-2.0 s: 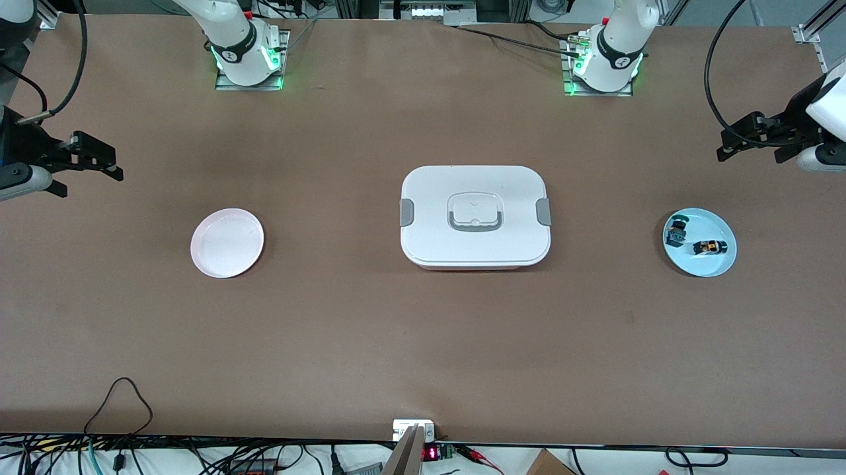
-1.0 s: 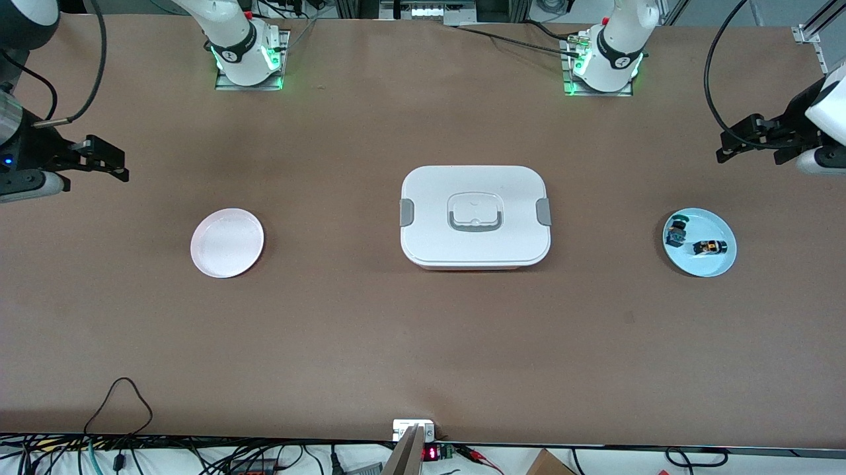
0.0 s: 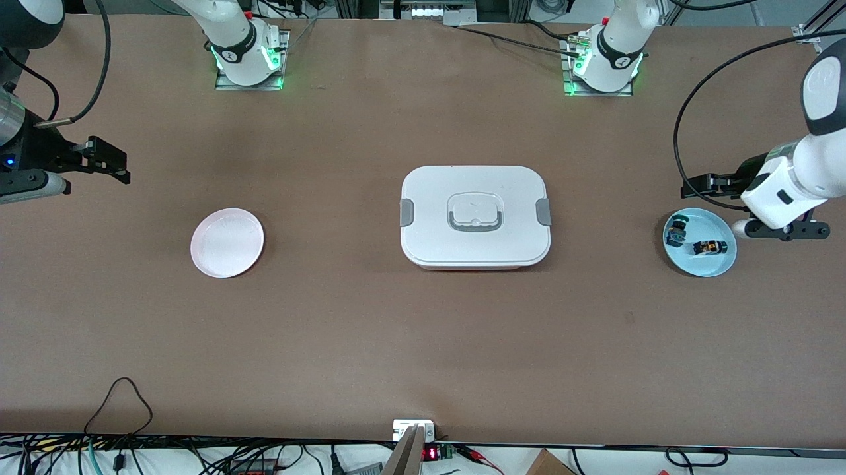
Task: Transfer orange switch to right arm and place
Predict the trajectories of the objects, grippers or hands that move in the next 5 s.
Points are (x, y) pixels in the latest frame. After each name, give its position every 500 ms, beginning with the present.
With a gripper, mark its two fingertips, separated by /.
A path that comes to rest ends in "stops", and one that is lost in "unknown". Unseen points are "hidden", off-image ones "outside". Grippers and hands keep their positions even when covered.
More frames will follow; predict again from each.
robot's left gripper: (683, 193)/(729, 194) (688, 209)/(730, 208) (690, 223)/(727, 221) (693, 231)/(730, 229) (700, 237)/(736, 235) (705, 240)/(741, 239) (709, 244)/(744, 245) (705, 247)/(740, 249) (699, 244)/(734, 249) stops
robot's right gripper: (71, 189)/(126, 181) (104, 216)/(153, 208) (108, 222)/(156, 215) (114, 220)/(161, 213) (156, 206)/(189, 194) (206, 193)/(208, 175) (238, 185)/(216, 168) (255, 187)/(233, 172) (304, 193)/(287, 177) (355, 191)/(346, 177) (410, 188)/(408, 175)

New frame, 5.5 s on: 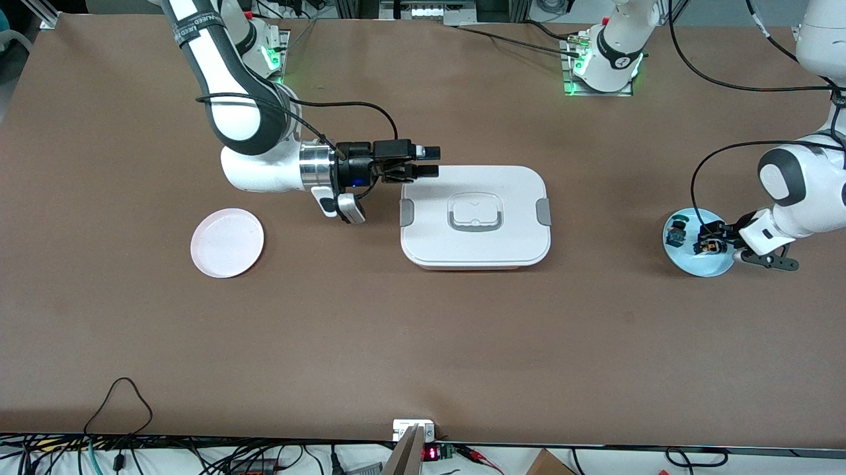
orange and black switch: (711, 247) (711, 247) (711, 247) (711, 247) (711, 247) (711, 245) (714, 237) (698, 234) (675, 233) (656, 210) (624, 189)
robot's left gripper: (700, 239)/(733, 246) (699, 243)/(732, 249) (697, 246)/(730, 250) (697, 248)/(727, 251) (699, 250)/(724, 252) (701, 245)/(726, 249) (705, 241)/(731, 246) (694, 234)/(719, 247) (667, 224)/(680, 249) (652, 190)/(652, 224) (626, 171)/(620, 207)
robot's right gripper: (439, 176)/(442, 160) (447, 163)/(449, 152) stops

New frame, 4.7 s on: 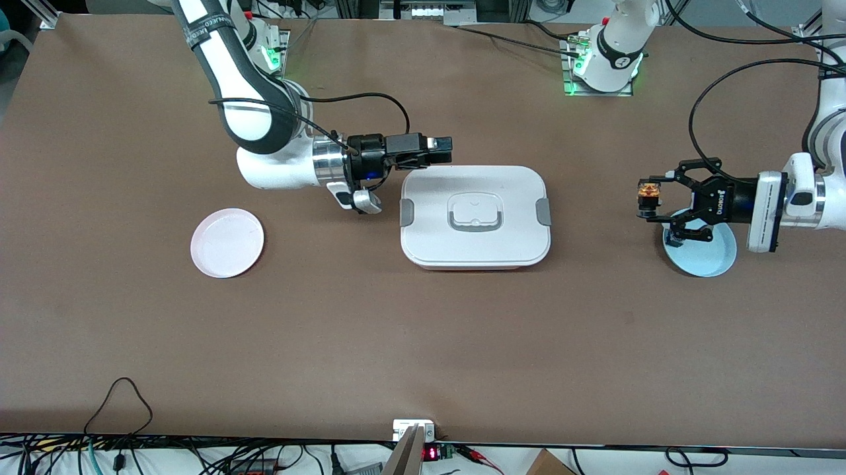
orange and black switch: (649, 199) (611, 184) (574, 177) (538, 174) (505, 172) (477, 170) (455, 166) (449, 166) (449, 166) (441, 167) (365, 169)
robot's left gripper: (648, 181)/(645, 216) (616, 166)/(609, 202) (576, 151)/(566, 187) (540, 151)/(529, 187) (508, 156)/(498, 193) (482, 155)/(474, 192) (457, 150)/(449, 187) (452, 149)/(445, 186) (453, 150)/(445, 187) (456, 145)/(447, 193) (458, 147)/(449, 196)
robot's right gripper: (452, 162)/(454, 151) (452, 163)/(453, 150) (450, 164)/(452, 152) (448, 164)/(450, 151) (448, 164)/(449, 152) (448, 165)/(449, 152) (448, 166)/(450, 153) (453, 165)/(454, 156) (454, 165)/(455, 160) (454, 165)/(455, 161) (432, 176)/(432, 172)

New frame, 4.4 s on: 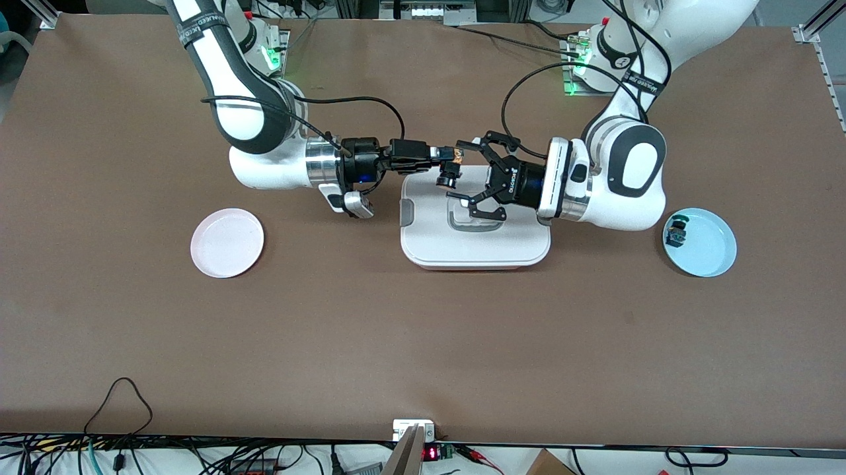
orange and black switch: (449, 166) (373, 169) (296, 172) (230, 163) (211, 167) (170, 189) (123, 181) (103, 177) (111, 178) (118, 185) (150, 203)
robot's left gripper: (455, 146)/(446, 192) (458, 146)/(449, 196) (487, 157)/(479, 206) (534, 159)/(524, 205) (586, 159)/(573, 203) (618, 161)/(606, 202) (633, 154)/(628, 195) (662, 157)/(679, 191) (690, 171)/(733, 185) (701, 152)/(751, 155) (706, 143)/(754, 144)
robot's right gripper: (454, 165)/(455, 160) (438, 175)/(438, 171) (325, 177)/(321, 171) (234, 156)/(226, 148) (221, 157)/(217, 150) (162, 189)/(168, 184) (96, 179)/(112, 175) (94, 167)/(111, 162) (112, 168)/(129, 164) (97, 168)/(114, 164) (138, 202)/(153, 198)

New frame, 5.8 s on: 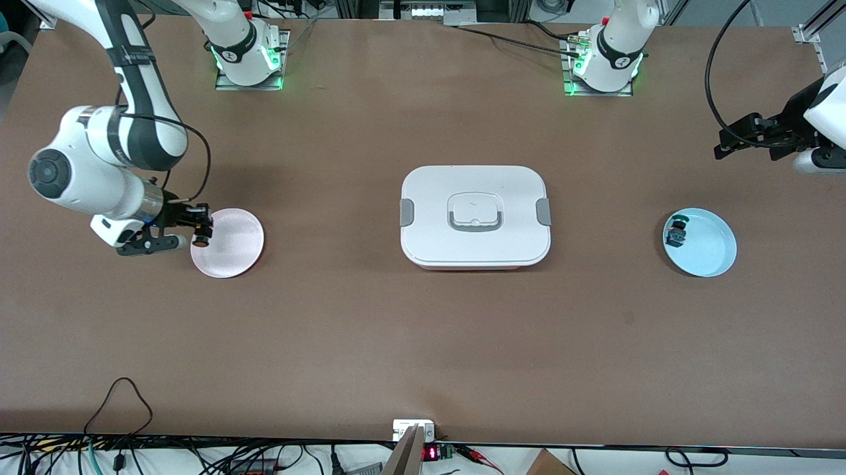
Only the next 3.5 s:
orange and black switch: (201, 231) (221, 235) (227, 239) stops
robot's right gripper: (195, 224)/(207, 223) (213, 227)/(225, 226) (215, 232)/(227, 231) (218, 235)/(229, 234) (194, 244)/(226, 239) (138, 231)/(180, 222) (93, 185)/(142, 179) (89, 194)/(139, 189)

